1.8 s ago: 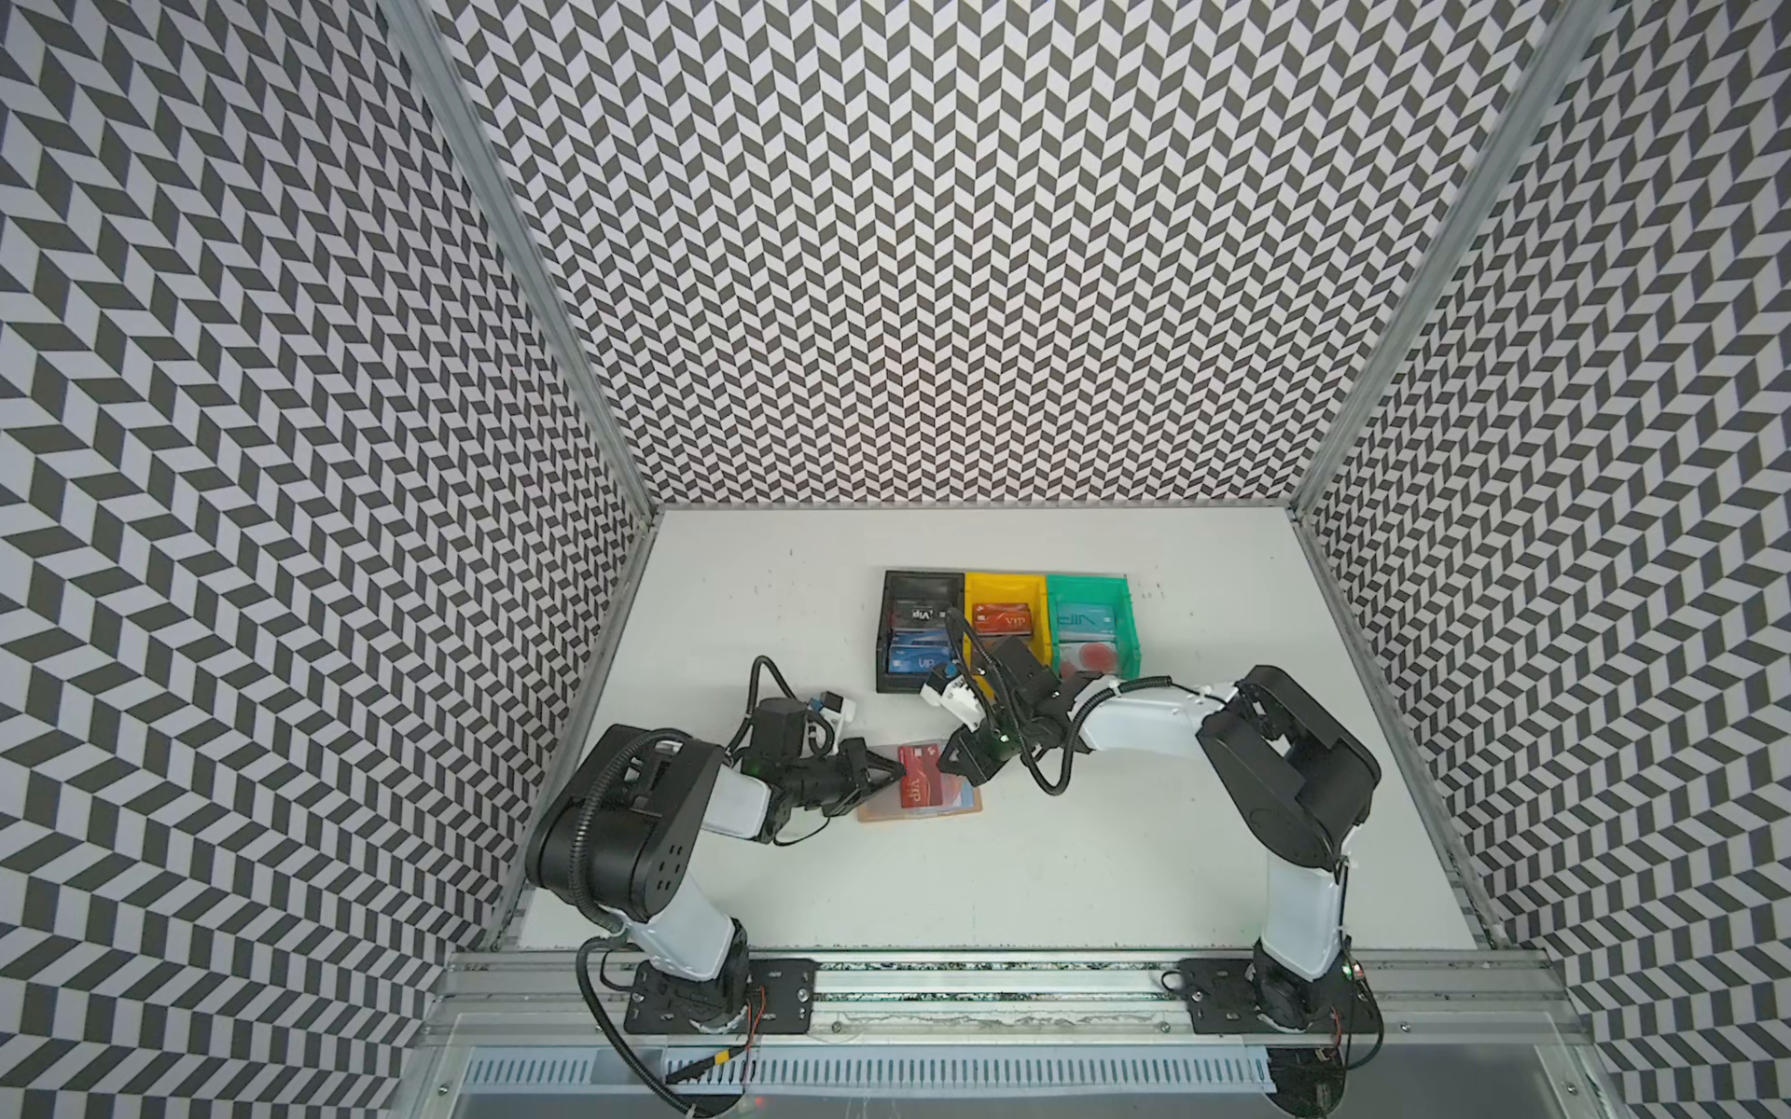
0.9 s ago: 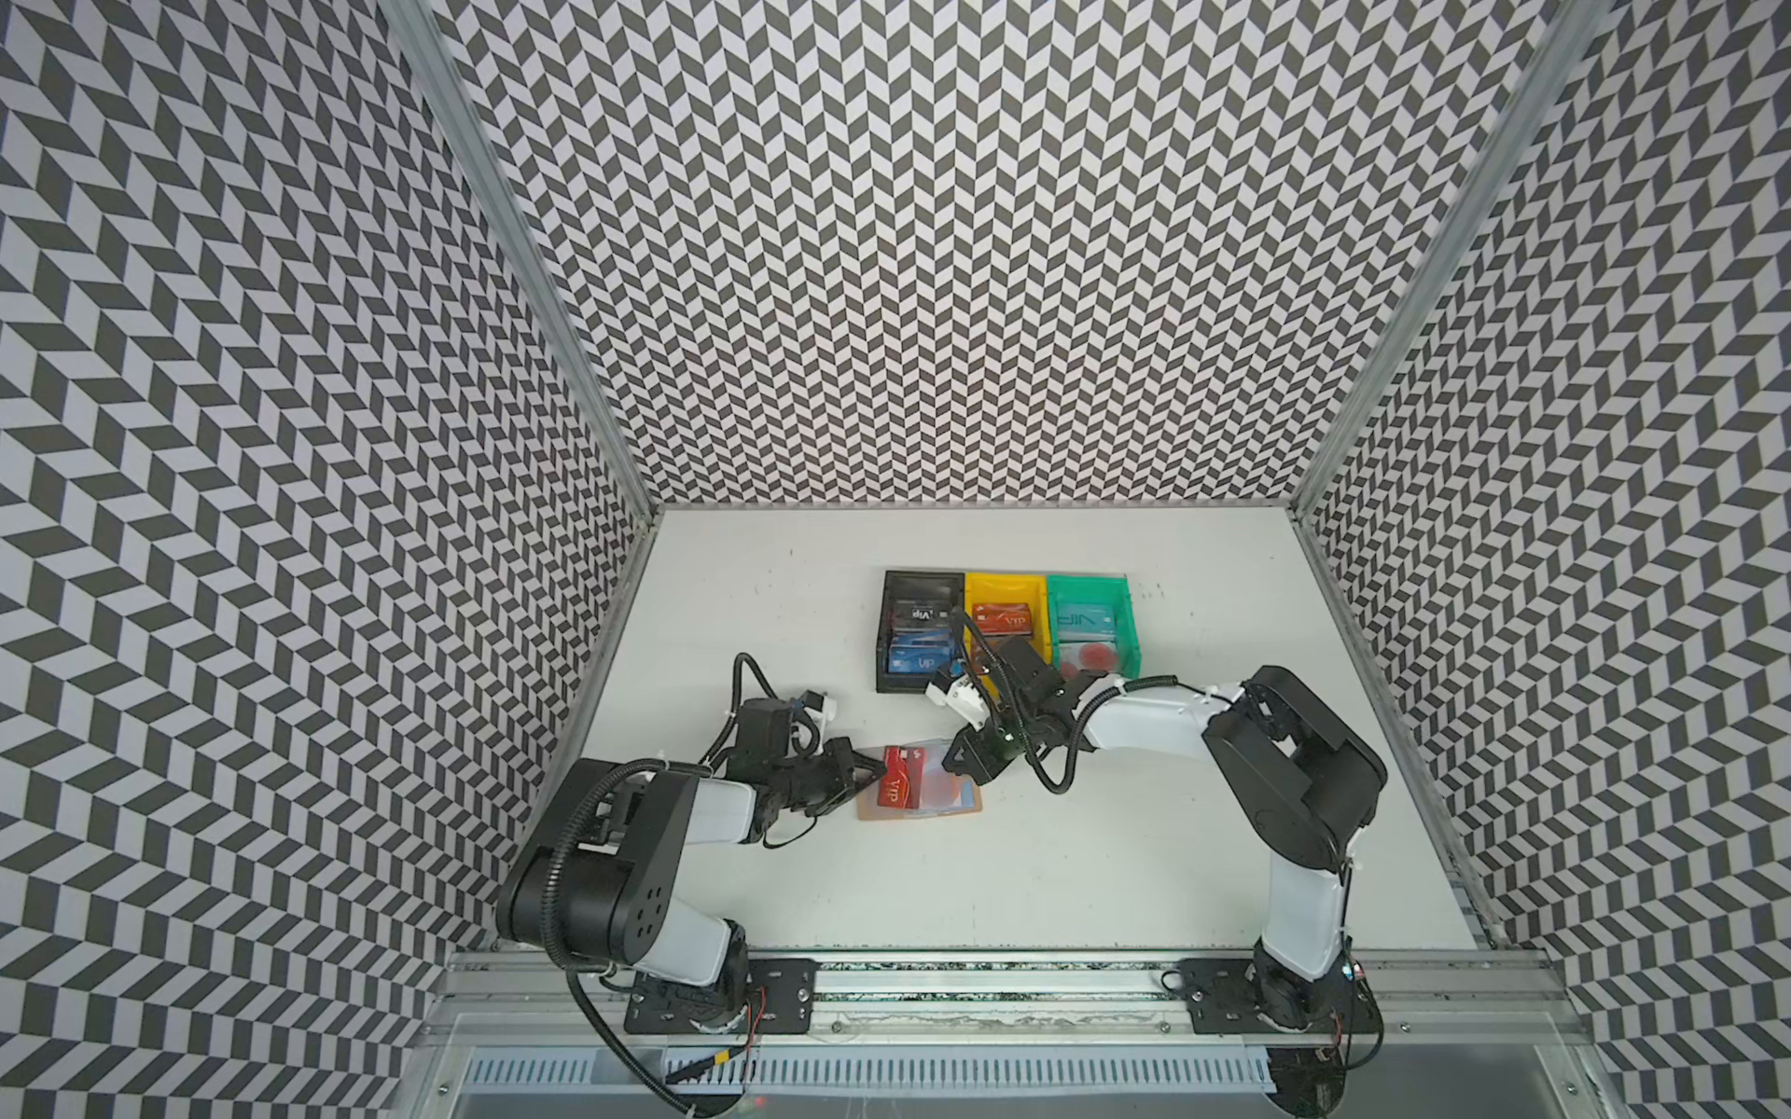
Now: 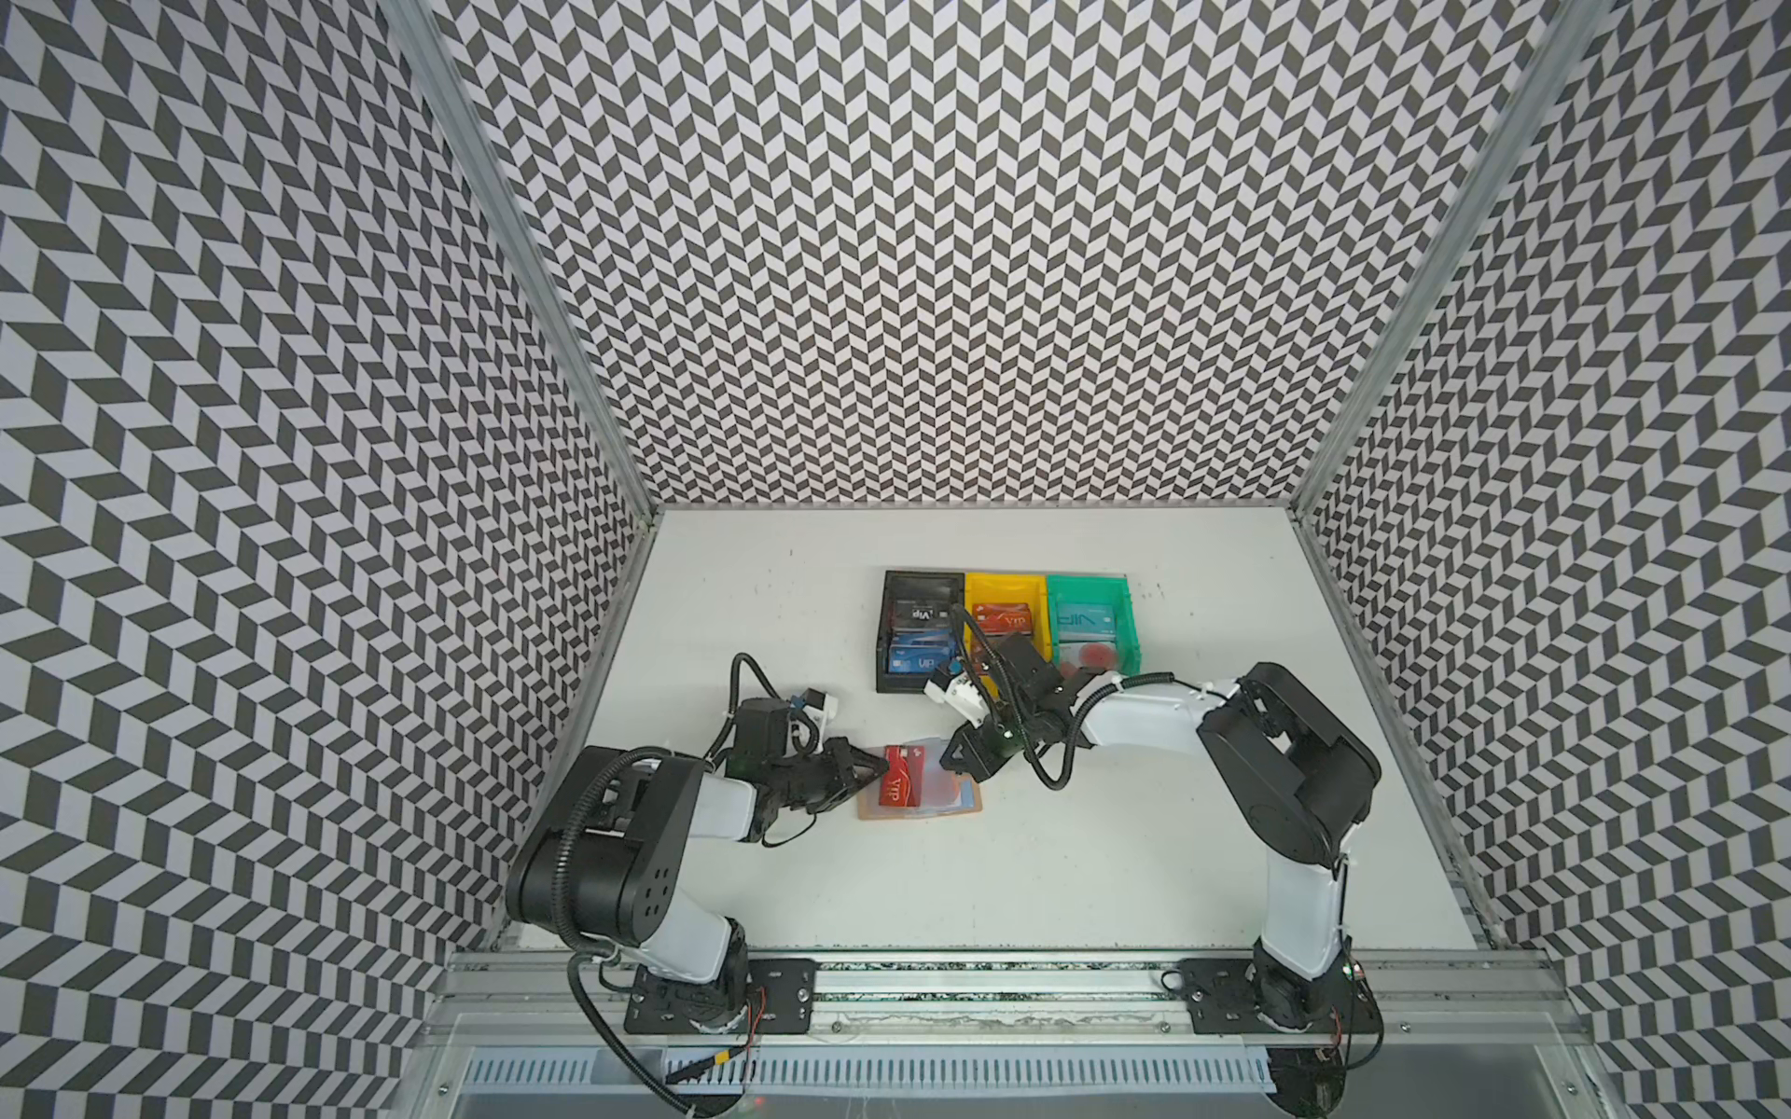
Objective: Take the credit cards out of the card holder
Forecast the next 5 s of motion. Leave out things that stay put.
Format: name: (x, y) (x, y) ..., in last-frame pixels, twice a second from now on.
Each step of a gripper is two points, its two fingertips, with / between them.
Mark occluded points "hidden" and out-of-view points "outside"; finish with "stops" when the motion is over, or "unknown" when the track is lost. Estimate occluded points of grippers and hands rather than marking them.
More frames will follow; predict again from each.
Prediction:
red VIP card: (901, 775) (904, 775) (905, 778) (896, 781) (888, 779) (890, 768) (888, 764) (887, 764) (892, 750) (897, 734) (902, 725)
robot's left gripper: (883, 770)/(886, 768) (886, 769)/(889, 766) (890, 767)/(890, 767) (873, 771)/(874, 771) (869, 774)/(869, 774) (871, 751)/(871, 751) (870, 752)/(870, 752) (870, 752)/(870, 752) (872, 744)/(872, 744) (876, 715)/(876, 715) (881, 713)/(881, 713)

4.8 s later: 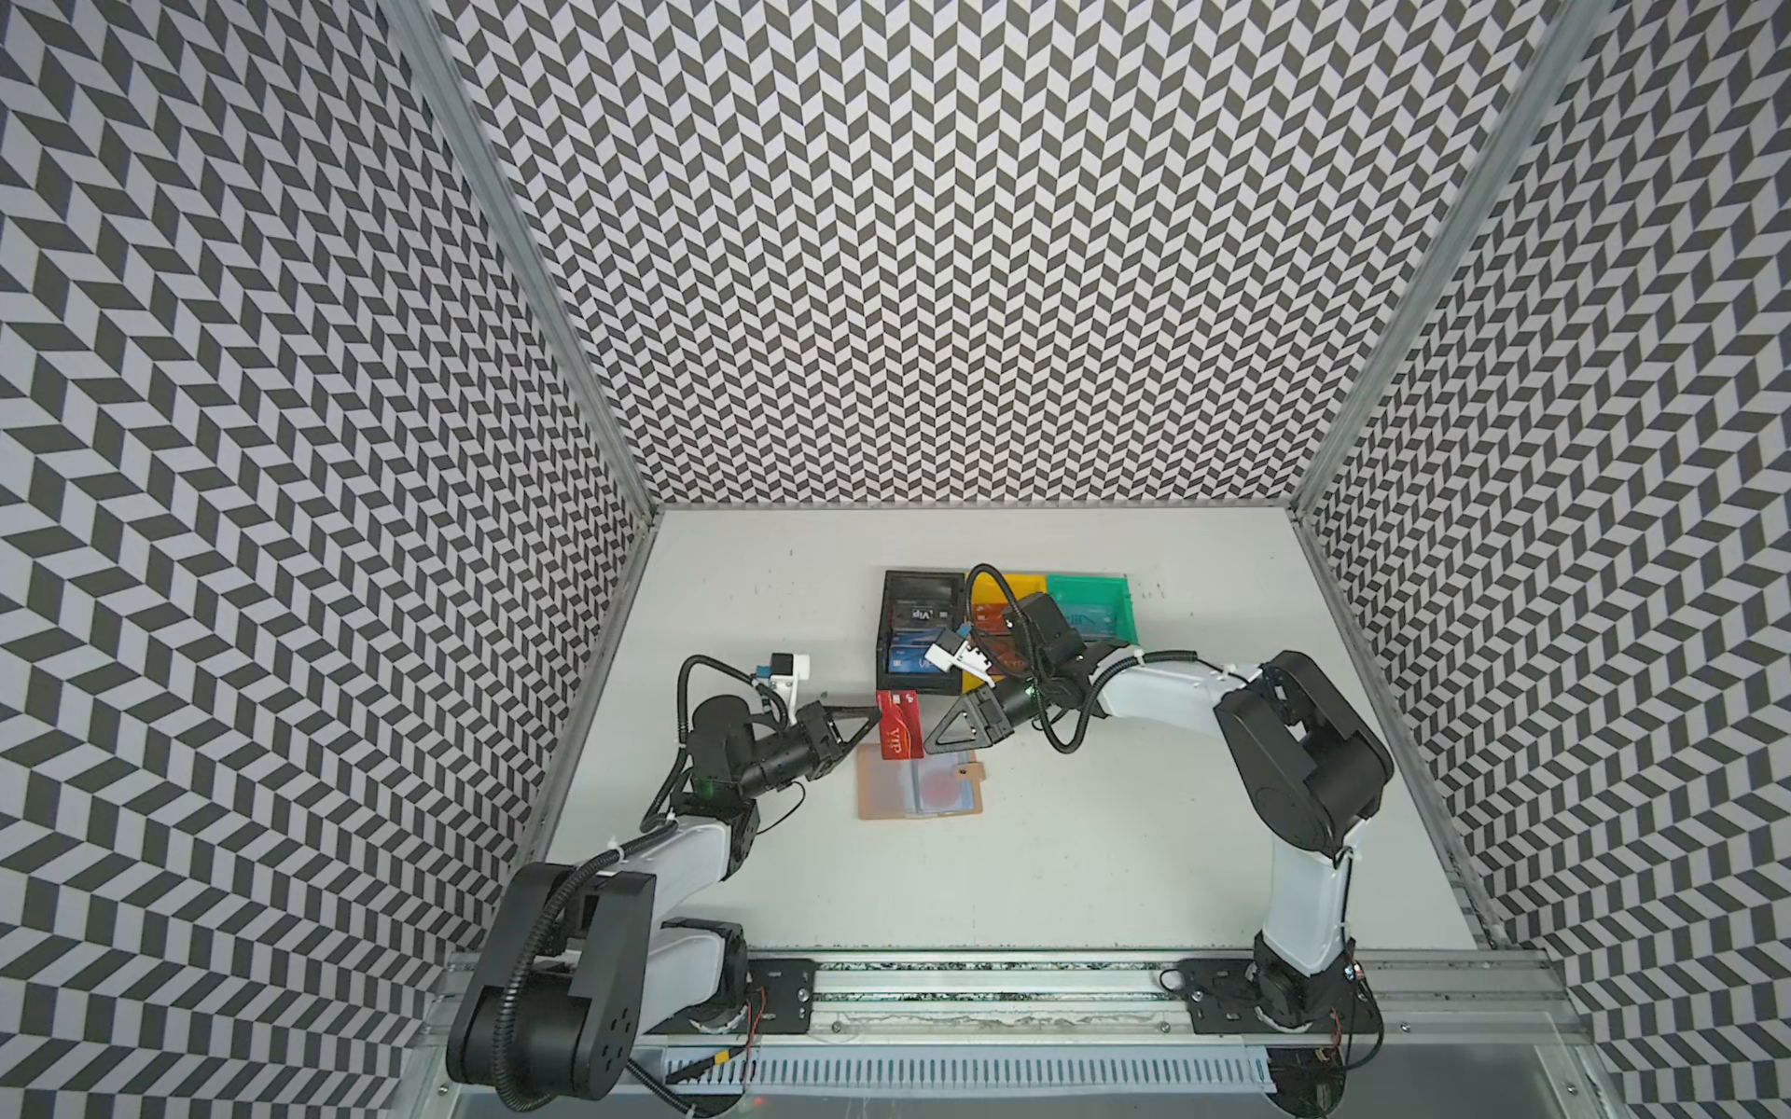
red VIP card: (901, 725) (904, 725) (904, 725) (905, 725) (909, 725) (910, 724) (924, 688) (958, 625) (985, 638) (1002, 649) (1002, 662)
robot's right gripper: (925, 748)/(927, 747) (922, 745)/(924, 744) (926, 738)/(929, 738) (925, 735)/(928, 735) (917, 731)/(918, 731) (918, 733)/(918, 733) (937, 711)/(937, 710) (983, 613)/(984, 611) (1023, 631)/(1024, 629) (1024, 645)/(1024, 643) (1019, 673)/(1019, 671)

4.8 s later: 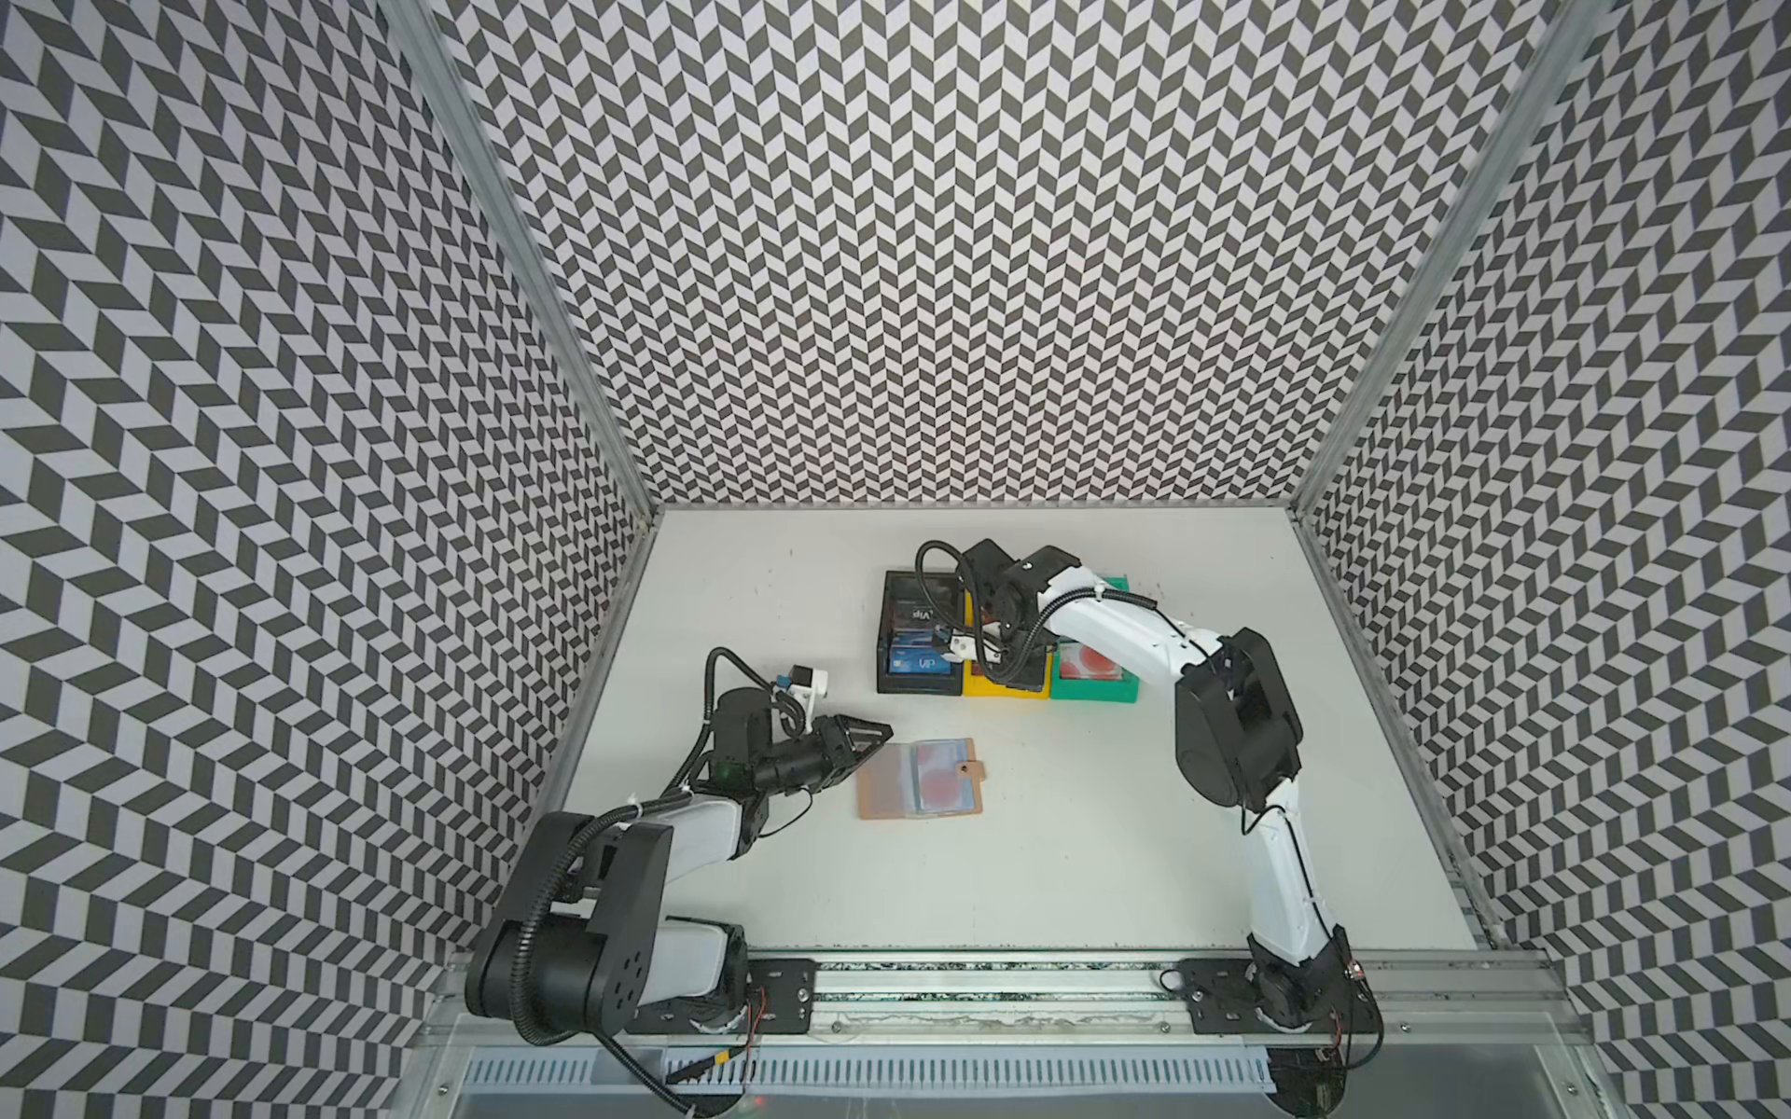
robot's right gripper: (1020, 674)/(1020, 672) (1022, 675)/(1022, 668) (1018, 667)/(1020, 654) (1016, 650)/(1019, 636) (980, 705)/(986, 691) (960, 749)/(962, 747) (955, 760)/(957, 759) stops

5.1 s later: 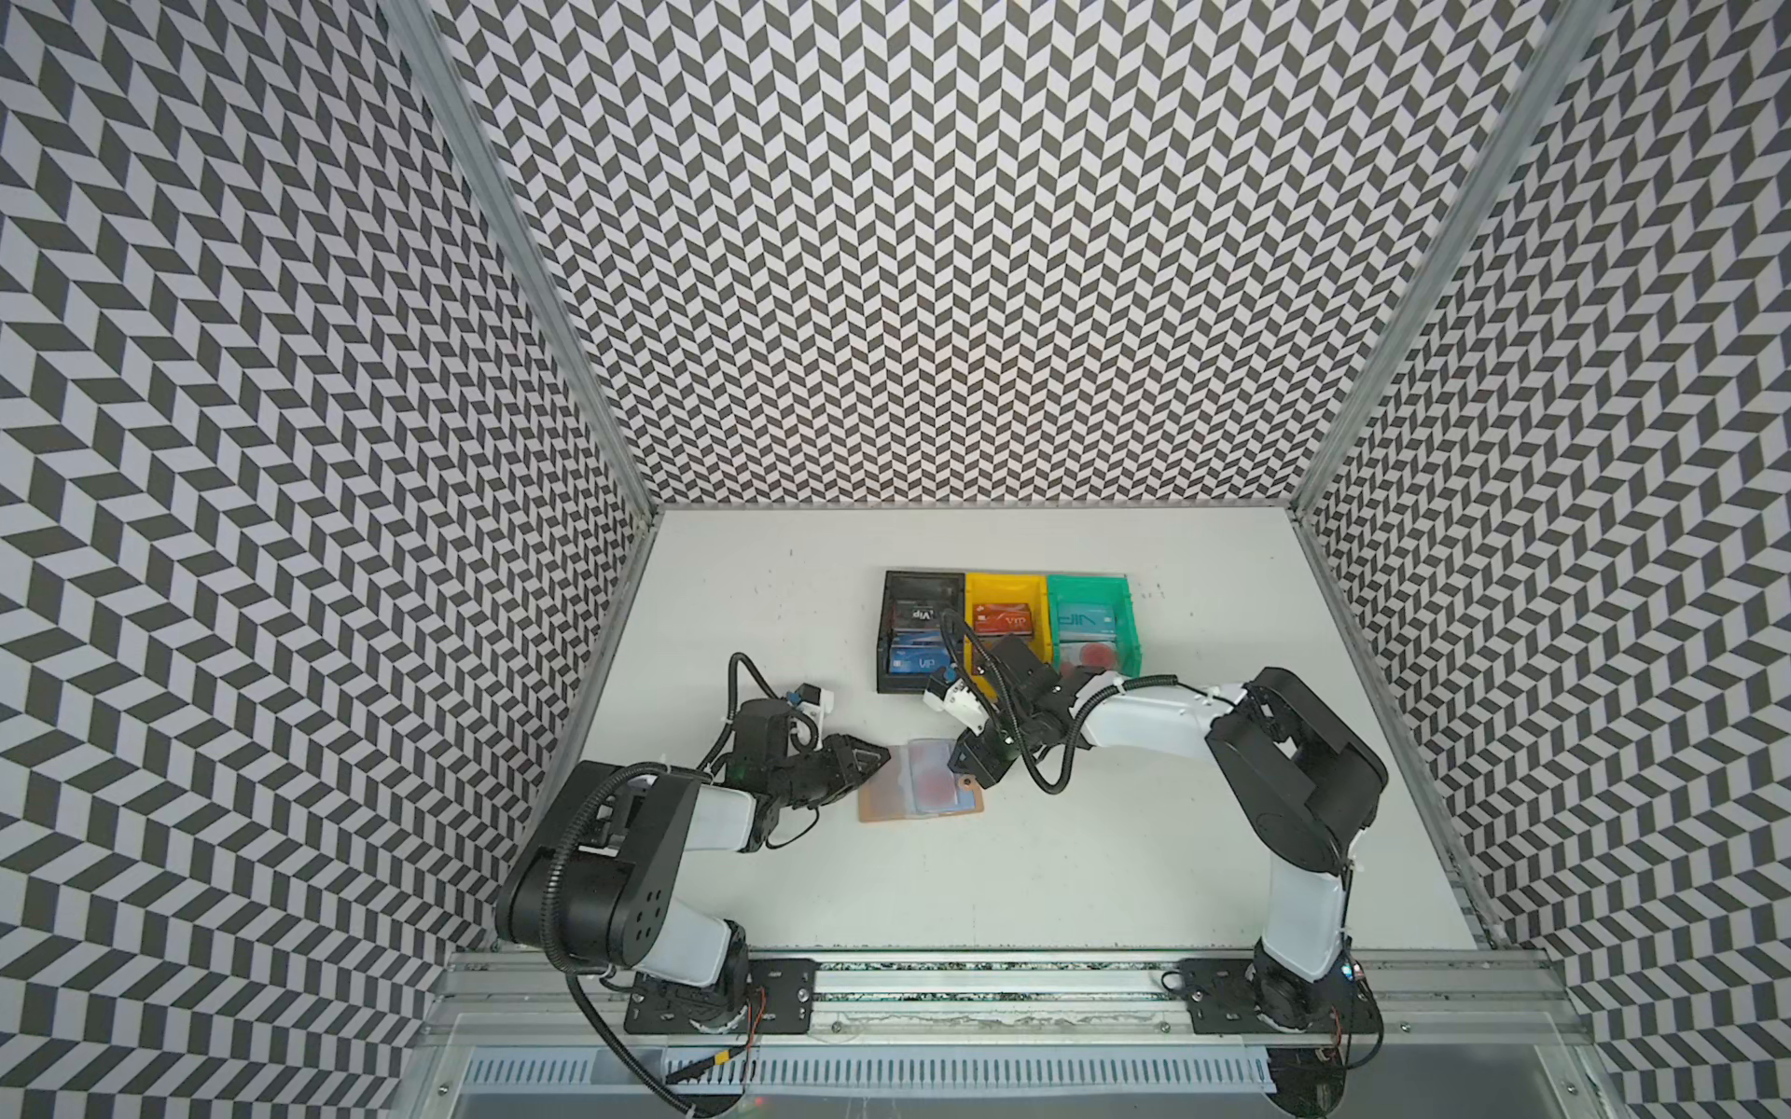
robot's left gripper: (878, 763)/(888, 756) (878, 763)/(889, 756) (875, 723)/(886, 716) (865, 751)/(876, 743) (864, 741)/(873, 733) (868, 747)/(876, 739) (888, 755)/(895, 746) (894, 780)/(903, 770) stops
robot's right gripper: (950, 769)/(952, 768) (948, 769)/(949, 768) (947, 769)/(949, 768) (924, 771)/(925, 769) (895, 787)/(897, 786) (904, 790)/(905, 789) (905, 792)/(906, 791) (921, 768)/(922, 768) (950, 773)/(951, 772) stops

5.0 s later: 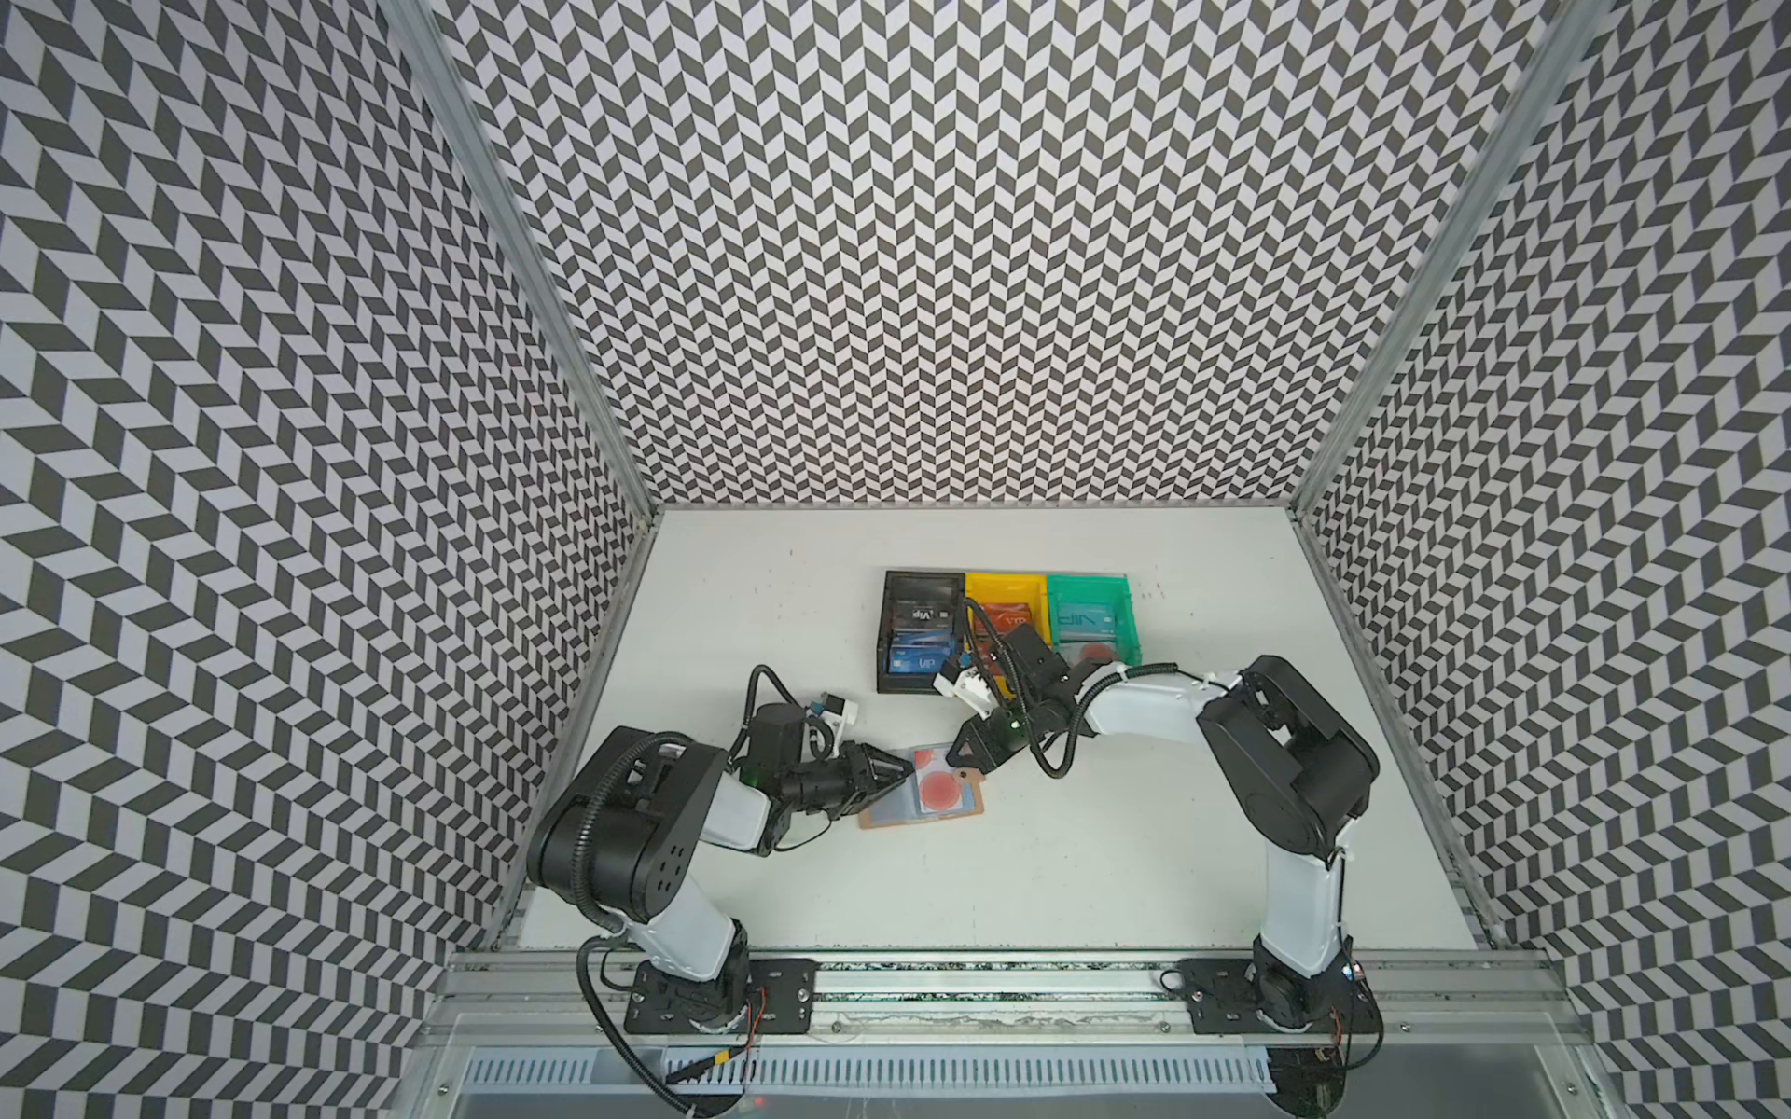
white card with red circles: (937, 778) (937, 778) (934, 780) (930, 781) (929, 781) (928, 781) (925, 781) (919, 781) (907, 782) (896, 783) (884, 778)
robot's left gripper: (905, 778)/(913, 769) (906, 779)/(914, 770) (908, 780)/(915, 773) (911, 782)/(915, 777) (914, 780)/(915, 779) (913, 779)/(913, 779) (907, 778)/(907, 778) (902, 779)/(902, 779) (890, 782)/(891, 781) (876, 781)/(876, 781) (865, 761)/(865, 761)

